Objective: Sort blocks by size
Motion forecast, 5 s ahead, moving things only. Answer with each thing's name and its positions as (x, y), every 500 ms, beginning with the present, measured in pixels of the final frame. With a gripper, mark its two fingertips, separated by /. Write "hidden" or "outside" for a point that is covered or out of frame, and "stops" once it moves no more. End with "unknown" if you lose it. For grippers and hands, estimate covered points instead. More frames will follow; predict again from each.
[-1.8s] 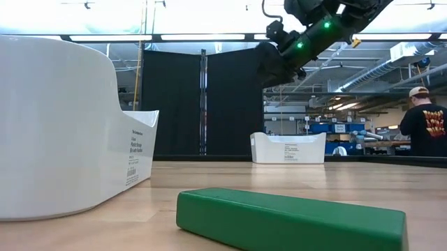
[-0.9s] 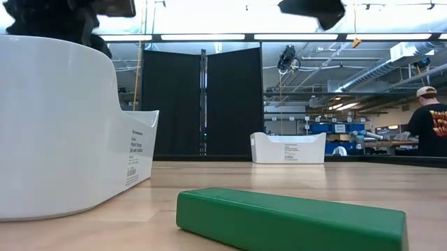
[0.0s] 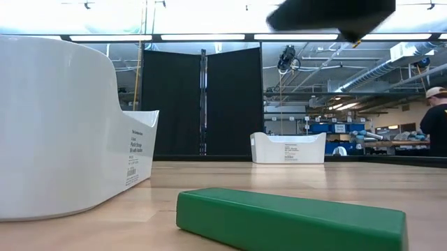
green block: (291, 222) (291, 222) (272, 218) (260, 91) (268, 78) hidden hidden hidden hidden hidden hidden
robot's left gripper: (65, 2)/outside outside outside outside outside outside outside outside outside outside (159, 3)/outside
robot's right gripper: outside/(282, 32) (340, 242)/(298, 197) outside/(305, 232) (273, 69)/(274, 68) (270, 86)/(272, 83) (283, 122)/(288, 120) (266, 95)/(278, 94) (270, 17)/(276, 26) outside outside outside

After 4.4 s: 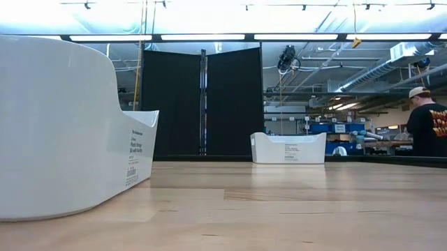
robot's left gripper: outside outside (252, 62)/(256, 57) (268, 106)/(273, 102) (265, 111)/(279, 100) (253, 51)/(259, 39) outside outside (189, 26)/(183, 5) (209, 28)/(203, 2) (240, 54)/(243, 34)
robot's right gripper: outside outside outside outside outside outside/(433, 104) outside outside (320, 104)/(320, 103) (277, 103)/(280, 103) (269, 92)/(281, 91)

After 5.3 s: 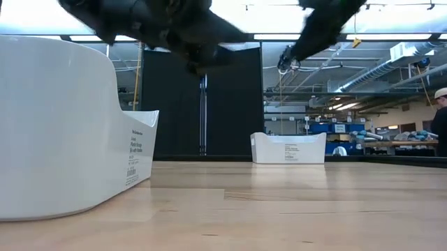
yellow block: hidden hidden hidden hidden hidden hidden hidden (367, 109) (320, 121) (292, 131) (288, 142)
robot's left gripper: (249, 66)/(248, 46) (381, 84)/(390, 67) outside outside outside outside outside (374, 105)/(377, 103) (311, 115)/(314, 114) (284, 124)/(287, 124) (282, 123)/(288, 122)
robot's right gripper: (289, 58)/(294, 62) (322, 24)/(324, 32) (323, 22)/(324, 30) (324, 21)/(324, 28) (322, 19)/(322, 26) (321, 19)/(322, 26) (318, 14)/(318, 21) outside/(309, 2) outside stops

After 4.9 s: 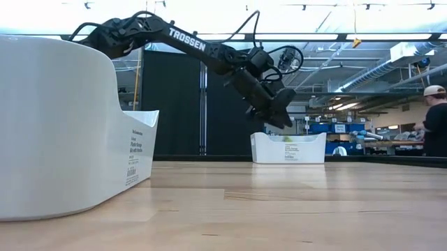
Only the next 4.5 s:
robot's left gripper: (282, 125)/(290, 124) (284, 84)/(284, 84) (190, 41)/(190, 41) (127, 48)/(127, 48) (123, 59)/(123, 59) (120, 61)/(120, 60) (107, 50)/(107, 49) (109, 59)/(109, 59) stops
robot's right gripper: outside outside (322, 21)/(322, 21) (358, 53)/(358, 53) (365, 61)/(365, 61) (362, 61)/(360, 63) stops

